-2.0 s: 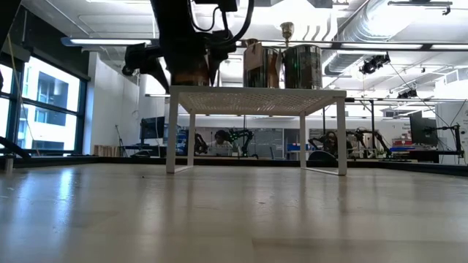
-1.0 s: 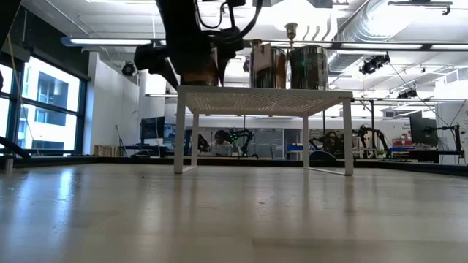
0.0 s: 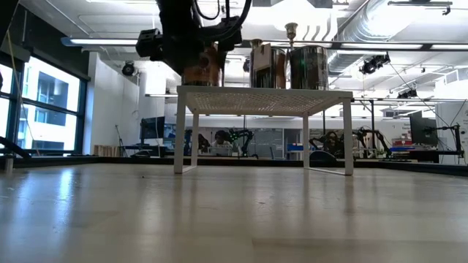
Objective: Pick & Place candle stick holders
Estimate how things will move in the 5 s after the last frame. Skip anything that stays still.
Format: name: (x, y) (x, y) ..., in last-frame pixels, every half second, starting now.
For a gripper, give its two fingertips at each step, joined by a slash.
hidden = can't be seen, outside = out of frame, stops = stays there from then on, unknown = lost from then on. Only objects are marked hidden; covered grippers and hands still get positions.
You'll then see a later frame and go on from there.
candle jar with orange label: (201, 63) (207, 63) (214, 64) stops
robot's left gripper: (224, 59)/(186, 63) (231, 36)/(193, 45) (235, 7)/(197, 19) outside outside outside outside outside outside outside outside
robot's right gripper: outside outside outside outside outside outside outside outside outside (408, 4)/(408, 4) (401, 42)/(401, 42)

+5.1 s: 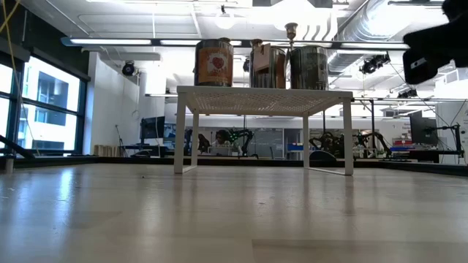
robot's left gripper: outside outside outside outside outside outside (94, 9)/outside (79, 24)/outside (78, 22)/outside (77, 19)/(76, 18) (90, 21)/(90, 21)
robot's right gripper: (403, 43)/(403, 43) (391, 43)/(391, 43) (377, 52)/(377, 52) (379, 31)/(379, 31) (369, 55)/(369, 55) stops

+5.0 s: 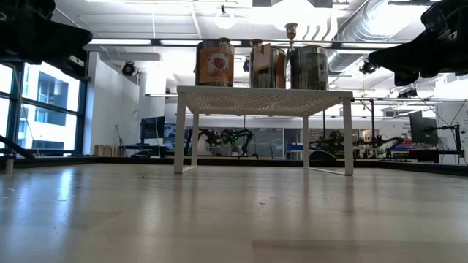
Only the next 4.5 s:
robot's left gripper: (90, 21)/(90, 21) (101, 18)/(101, 18) (100, 32)/(100, 32) (98, 31)/(98, 31) (120, 44)/(120, 44) (126, 52)/(126, 52) stops

